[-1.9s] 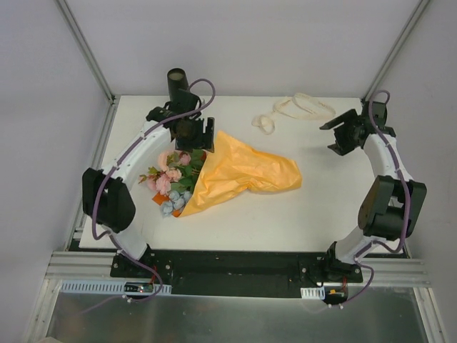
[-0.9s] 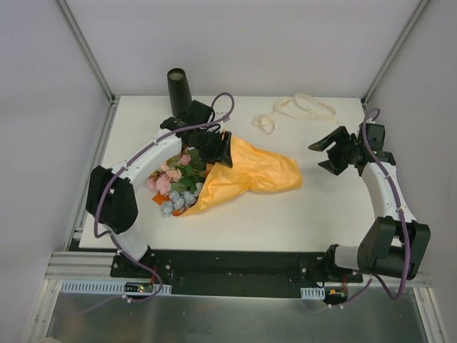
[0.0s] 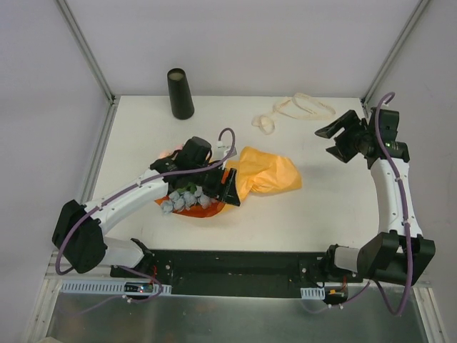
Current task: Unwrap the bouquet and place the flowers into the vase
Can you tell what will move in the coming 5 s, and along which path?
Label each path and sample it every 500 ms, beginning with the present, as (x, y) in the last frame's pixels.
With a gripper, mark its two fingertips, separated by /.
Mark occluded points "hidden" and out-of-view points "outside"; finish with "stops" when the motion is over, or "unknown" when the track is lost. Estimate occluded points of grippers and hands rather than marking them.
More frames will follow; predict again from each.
robot's left gripper: (229, 198)/(240, 203) (225, 212)/(236, 217) (225, 212)/(236, 217) (222, 208)/(233, 214) (197, 170)/(214, 172) (193, 168)/(210, 165) (219, 154)/(232, 152) (241, 178)/(243, 178) (226, 213)/(233, 216) (224, 215)/(231, 219) (206, 181)/(221, 183)
robot's right gripper: (317, 133)/(327, 149) (304, 133)/(315, 148) (286, 129)/(294, 138) (280, 147)/(286, 153) (287, 169)/(292, 173) (290, 174)/(296, 179) (292, 164)/(299, 169) (296, 152)/(303, 159) (291, 147)/(299, 155) (278, 147)/(283, 152) (279, 174)/(284, 178)

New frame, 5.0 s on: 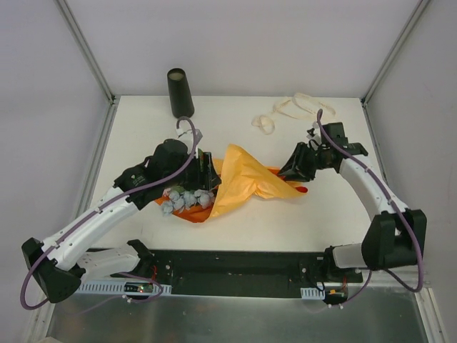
orange wrapping paper: (230, 182) (230, 181) (230, 178) (230, 181) (230, 184) (230, 186) (230, 189) (231, 196) (231, 194) (231, 191) (232, 190)
robot's left gripper: (205, 179)/(220, 181) (199, 177)/(216, 177) (205, 173)/(218, 174) (221, 176)/(234, 179) (235, 197)/(237, 198) (231, 208)/(234, 210) (220, 196)/(228, 202) (201, 182)/(219, 184) (208, 188)/(225, 191) (227, 180)/(227, 180) (240, 163)/(240, 164)
robot's right gripper: (279, 174)/(284, 178) (284, 193)/(291, 197) (285, 186)/(296, 192) (279, 147)/(289, 150) (281, 139)/(287, 143) (265, 159)/(270, 162) (267, 191)/(272, 194) (276, 211)/(282, 213) (281, 209)/(288, 211) (281, 195)/(289, 198) (264, 160)/(279, 158)

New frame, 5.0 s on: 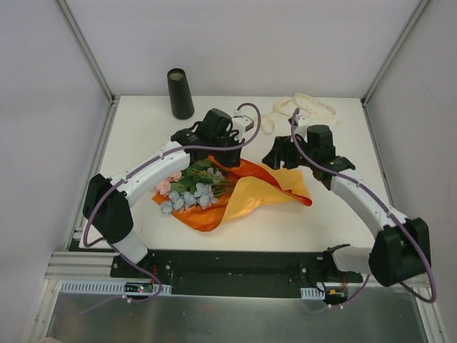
orange wrapping paper: (232, 190) (233, 186) (236, 178) (238, 166) (248, 162) (256, 174) (256, 176) (256, 178) (257, 178) (259, 179) (265, 179)
large pink peony stem: (199, 182) (199, 182) (199, 182) (200, 180) (207, 175) (210, 172) stops
peach rose stem: (213, 174) (213, 174) (213, 174) (214, 173) (221, 165) (224, 162) stops
blue flower stem: (207, 193) (207, 193) (207, 193) (209, 191) (216, 185) (218, 182) (218, 182) (218, 182) (218, 182) (218, 182) (222, 181)
dusty pink rose stem: (210, 163) (210, 163) (210, 163) (211, 162) (220, 156) (223, 154) (223, 154) (223, 154) (223, 154) (223, 154) (227, 153)
cream white flower stem: (204, 179) (204, 179) (204, 179) (205, 178) (212, 170) (214, 167) (214, 167) (214, 167) (214, 167) (214, 167) (218, 166)
robot's left gripper: (240, 163)/(241, 164) (242, 151)/(242, 151) (241, 125)/(241, 125) (232, 112)/(239, 114) (263, 175)/(269, 178) (259, 221)/(264, 225) (256, 220)/(262, 223) stops
robot's right gripper: (263, 160)/(278, 157) (255, 166)/(265, 161) (258, 156)/(268, 152) (270, 132)/(270, 132) (279, 124)/(282, 125) (298, 118)/(313, 126) (288, 161)/(306, 161) (287, 169)/(303, 166) (299, 167)/(302, 166) (321, 160)/(321, 160) (347, 166)/(348, 167)

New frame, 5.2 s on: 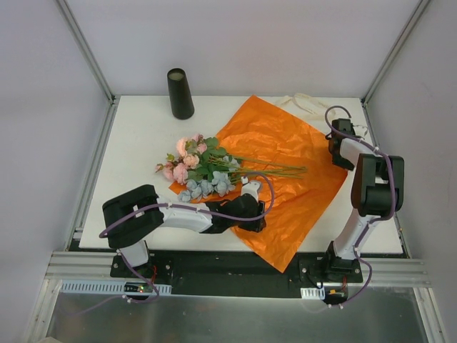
large pink peony stem: (215, 171) (215, 171) (215, 171) (215, 171) (215, 170) (215, 168) (214, 162) (213, 159) (212, 159) (212, 158) (203, 149)
peach rose stem: (229, 161) (229, 161) (229, 161) (229, 161) (229, 160) (230, 159) (232, 156) (233, 154) (233, 154) (235, 153) (237, 152)
dusty pink rose stem: (228, 153) (228, 153) (228, 153) (228, 153) (229, 152) (229, 151) (233, 147) (234, 146) stops
cream white flower stem: (220, 166) (220, 166) (220, 166) (220, 166) (220, 165) (221, 164) (222, 159) stops
robot's left gripper: (254, 221)/(264, 224) (243, 190)/(263, 197) (183, 168)/(209, 169) (166, 178)/(192, 182) (160, 175)/(187, 179) (158, 175)/(185, 178) (160, 177)/(186, 179) (193, 174)/(211, 164) (217, 170)/(227, 158) (222, 166)/(227, 159) (223, 160)/(223, 159)
robot's right gripper: (346, 167)/(352, 169) (343, 140)/(355, 146) (282, 161)/(293, 162) (267, 164)/(274, 160) (268, 174)/(272, 169) (270, 173)/(270, 173) (269, 168)/(269, 168) (262, 177)/(262, 177) (261, 176)/(261, 176) (261, 177)/(261, 177) (258, 181)/(258, 180)

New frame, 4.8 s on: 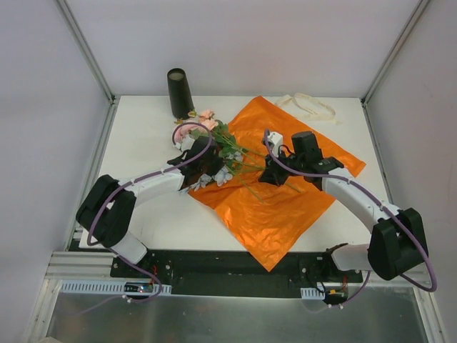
large pink peony stem: (211, 156) (188, 135) (167, 62) (157, 10) (152, 2) (162, 28) (167, 47) (167, 53) stops
robot's left gripper: (225, 161)/(225, 161) (205, 154)/(206, 153) (184, 96)/(185, 96) (165, 37)/(166, 37) (164, 18)/(165, 18) (169, 42)/(170, 42) (170, 71)/(180, 71) (155, 85)/(178, 81) (172, 166)/(190, 161) stops
robot's right gripper: (259, 179)/(259, 179) (259, 174)/(265, 169) (263, 171)/(283, 169) (263, 170)/(282, 171) (262, 161)/(281, 162) (263, 161)/(283, 163) (264, 162)/(285, 163) (268, 157)/(290, 159) (260, 166)/(268, 164) (262, 170)/(267, 168) (263, 173)/(267, 171)

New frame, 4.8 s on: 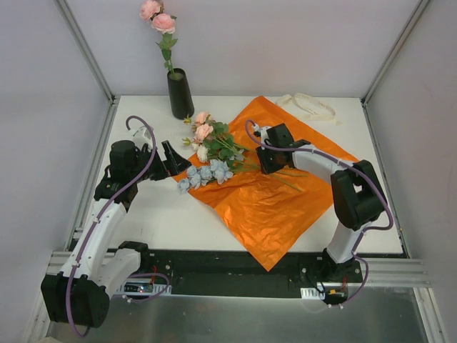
peach rose stem: (236, 152) (246, 147) (247, 146) (240, 150) (232, 153) (232, 153) (228, 139) (210, 115) (189, 88) (166, 58) (155, 34)
dusty pink rose stem: (236, 144) (247, 137) (252, 134) stops
robot's left gripper: (172, 166)/(190, 162) (172, 166)/(190, 162) (170, 167)/(188, 160) (190, 156)/(201, 143) (206, 164)/(217, 151) (200, 166)/(212, 154) (203, 154)/(216, 143) (213, 141)/(218, 137) (211, 136)/(212, 135) (176, 73)/(177, 73) (157, 35)/(158, 35)
robot's right gripper: (263, 172)/(267, 170) (265, 173)/(266, 172) (264, 172)/(264, 172) (249, 166)/(249, 166) (247, 183)/(252, 182) (248, 188)/(248, 188) (246, 178)/(247, 178) (232, 186)/(232, 186) (229, 186)/(245, 179) (238, 174)/(261, 165) (246, 167)/(270, 159)

